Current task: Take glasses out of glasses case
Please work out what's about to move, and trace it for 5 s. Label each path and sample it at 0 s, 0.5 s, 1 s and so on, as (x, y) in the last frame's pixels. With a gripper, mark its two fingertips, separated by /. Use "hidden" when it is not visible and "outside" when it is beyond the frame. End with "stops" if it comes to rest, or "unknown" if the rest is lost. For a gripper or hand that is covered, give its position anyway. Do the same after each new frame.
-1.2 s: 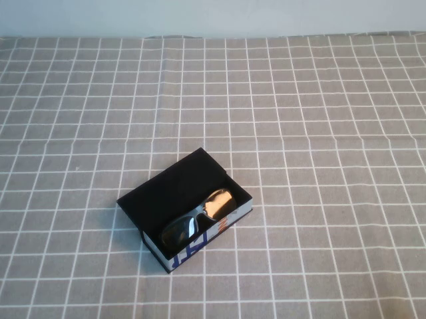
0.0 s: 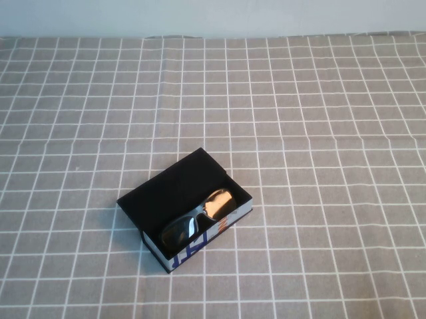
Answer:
black sunglasses: (198, 218) (198, 218) (198, 218) (198, 218) (198, 218) (198, 218) (198, 218) (198, 223) (219, 202) (252, 163) (288, 156)
robot's right gripper: outside outside outside (315, 161)/(315, 161) (224, 212)/(223, 208) (206, 212)/(199, 196) (205, 223)/(196, 208) (205, 224)/(196, 210) (199, 216)/(197, 214) (199, 183)/(198, 182) (312, 150)/(312, 149)

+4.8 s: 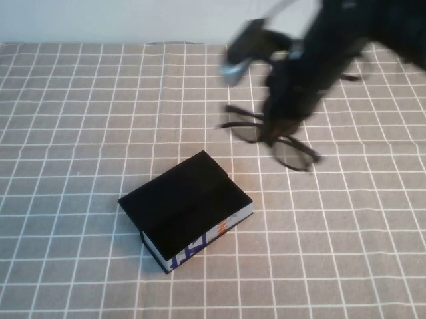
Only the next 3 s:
black sunglasses: (272, 139) (311, 183) (313, 209) stops
robot's right gripper: (257, 133)/(257, 132) (314, 174)/(315, 174) (316, 198)/(320, 198) (320, 191)/(335, 192) (383, 189)/(383, 189) outside outside

